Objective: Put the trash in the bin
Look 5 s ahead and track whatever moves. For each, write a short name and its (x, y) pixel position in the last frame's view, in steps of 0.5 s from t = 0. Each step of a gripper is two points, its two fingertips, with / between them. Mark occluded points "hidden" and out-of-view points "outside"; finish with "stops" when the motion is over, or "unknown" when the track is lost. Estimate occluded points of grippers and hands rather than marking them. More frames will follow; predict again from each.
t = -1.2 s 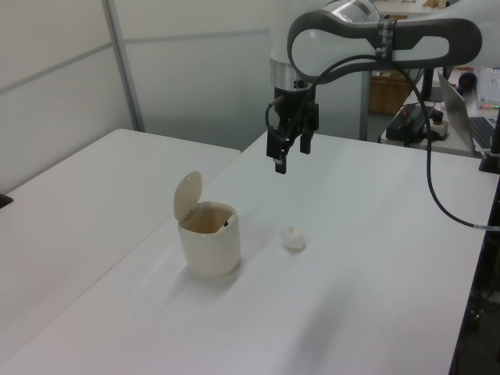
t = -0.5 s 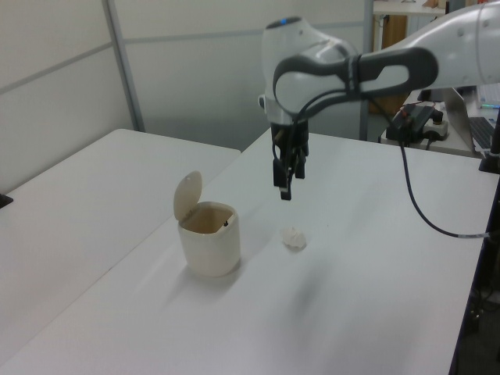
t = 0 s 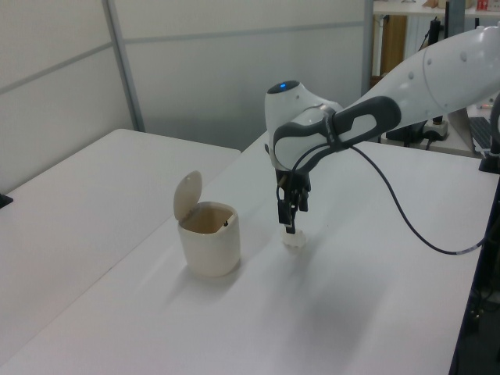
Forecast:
crumpled white paper ball: (293, 238) (293, 238) (290, 226) (268, 197) (224, 185) hidden hidden hidden hidden hidden hidden
gripper: (303, 211)/(291, 232) (303, 227)/(291, 247) (298, 228)/(292, 237) (278, 188)/(271, 196) (222, 184)/(215, 191) (215, 184)/(200, 198) (237, 179)/(220, 195) (275, 165)/(260, 184) (300, 142)/(279, 161) (291, 147)/(272, 168) (294, 146)/(274, 166)

